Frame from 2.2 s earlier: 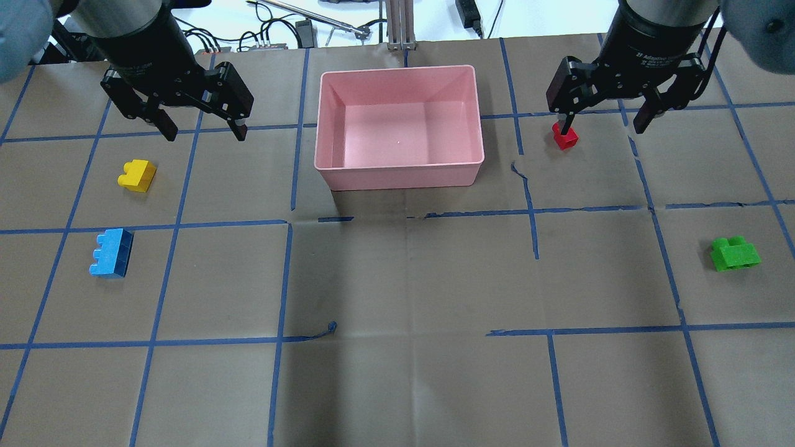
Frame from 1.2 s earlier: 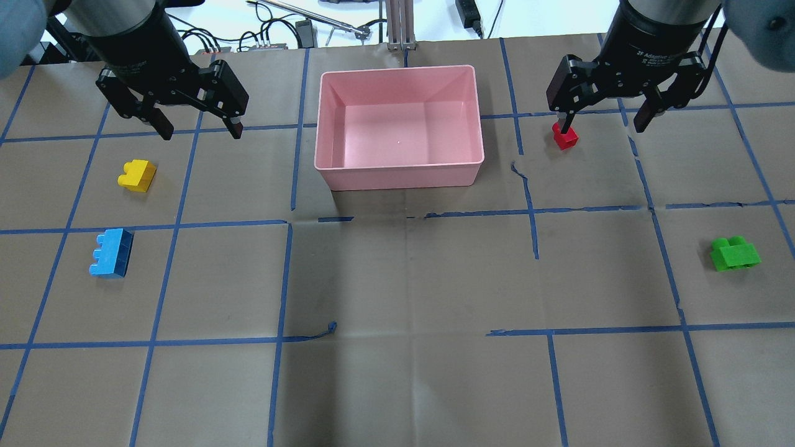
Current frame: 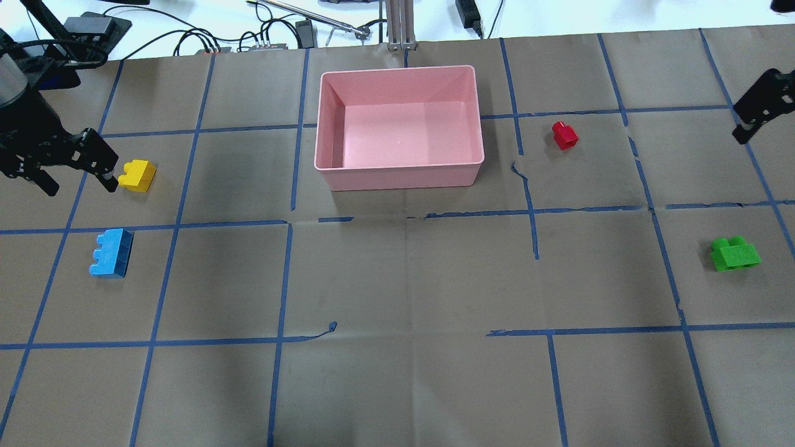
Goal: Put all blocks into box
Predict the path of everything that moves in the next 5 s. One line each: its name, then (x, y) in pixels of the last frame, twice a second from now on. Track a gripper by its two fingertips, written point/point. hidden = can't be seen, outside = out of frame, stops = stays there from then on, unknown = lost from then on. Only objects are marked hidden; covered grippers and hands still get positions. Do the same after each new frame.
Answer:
blue block: (112, 253) (112, 253) (112, 253) (111, 254) (110, 251) (137, 211) (206, 157) (288, 144) (358, 136) (369, 149) (369, 149)
green block: (734, 255) (734, 255) (734, 255) (734, 255) (734, 255) (736, 255) (742, 241) (762, 178) (766, 118) (688, 76) (583, 77)
robot's left gripper: (57, 190)/(113, 187) (60, 220)/(106, 218) (82, 242)/(124, 241) (93, 249)/(132, 250) (98, 244)/(124, 247) (121, 204)/(147, 212) (201, 134)/(224, 149) (309, 111)/(329, 130) (352, 117)/(370, 135) (317, 104)/(348, 130) (204, 101)/(241, 119)
robot's right gripper: (739, 139)/outside (794, 175)/outside (751, 210)/outside (723, 230)/(769, 226) (711, 243)/(755, 240) (713, 251)/(751, 249) (718, 248)/(750, 246) (748, 194)/(783, 190) (748, 112)/(788, 107) (662, 71)/(704, 67) (556, 74)/(595, 71)

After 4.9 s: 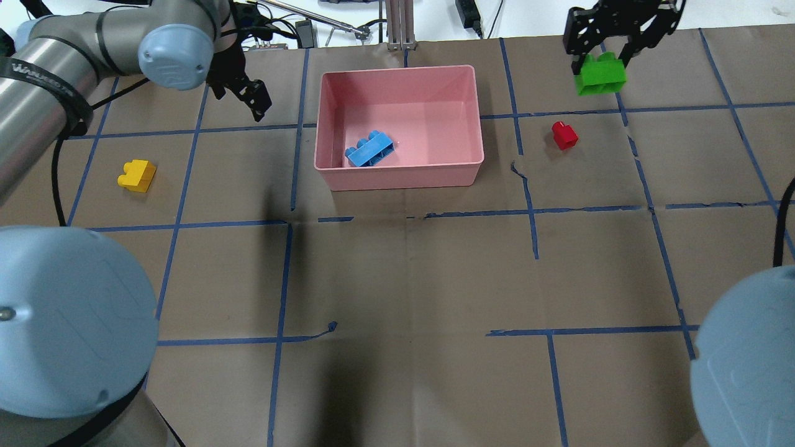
yellow block: (137, 176) (137, 176) (137, 176) (137, 176) (139, 169) (152, 156) (199, 125) (280, 109) (354, 126) (377, 134) (377, 131)
green block: (600, 75) (476, 95) (436, 119) (427, 145) stops
robot's left gripper: (221, 98)/(257, 118) (127, 139)/(166, 149) (99, 165)/(137, 173) (110, 174)/(146, 181) (120, 178)/(144, 183) (139, 166)/(143, 167) (184, 132)/(187, 133) (273, 112)/(276, 114) (355, 131)/(360, 133) (345, 125)/(377, 138) (325, 125)/(369, 134)
robot's right gripper: (573, 72)/(612, 70) (454, 94)/(490, 92) (418, 118)/(451, 116) (410, 115)/(454, 114) (450, 87)/(500, 87) (531, 68)/(581, 64) (555, 83)/(598, 75) (547, 110)/(585, 102) (542, 131)/(578, 123) (552, 135)/(570, 131) (556, 131)/(570, 127)

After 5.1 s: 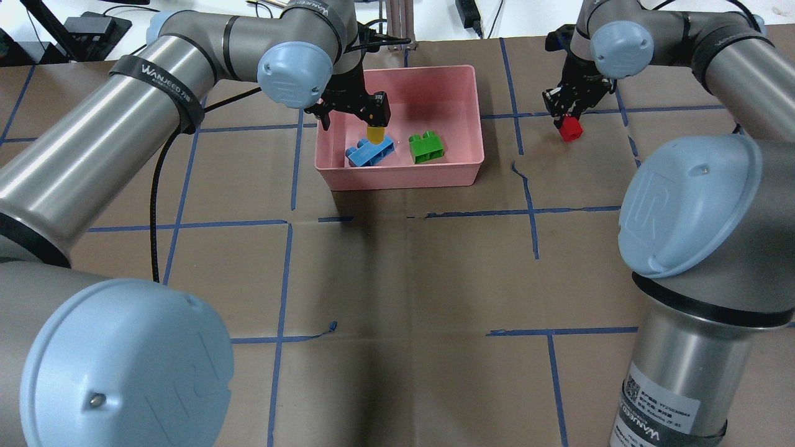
yellow block: (376, 130) (379, 135) (385, 145) (394, 158) stops
red block: (570, 127) (583, 87) (591, 58) (569, 59) (490, 72) (426, 109) (414, 128) (398, 112) stops
robot's left gripper: (328, 126)/(371, 134) (333, 130)/(376, 134) (332, 129)/(375, 134) (324, 126)/(368, 130) (280, 118)/(329, 120) (250, 104)/(306, 105) (216, 109)/(276, 107) (209, 112)/(270, 110) stops
robot's right gripper: (558, 126)/(572, 122) (572, 79)/(588, 76) (577, 56)/(595, 54) (561, 55)/(580, 54) (477, 69)/(495, 70) (414, 108)/(432, 109) (404, 102)/(447, 105) (426, 82)/(472, 85) (492, 68)/(546, 68) (541, 110)/(604, 110) (551, 134)/(618, 136)

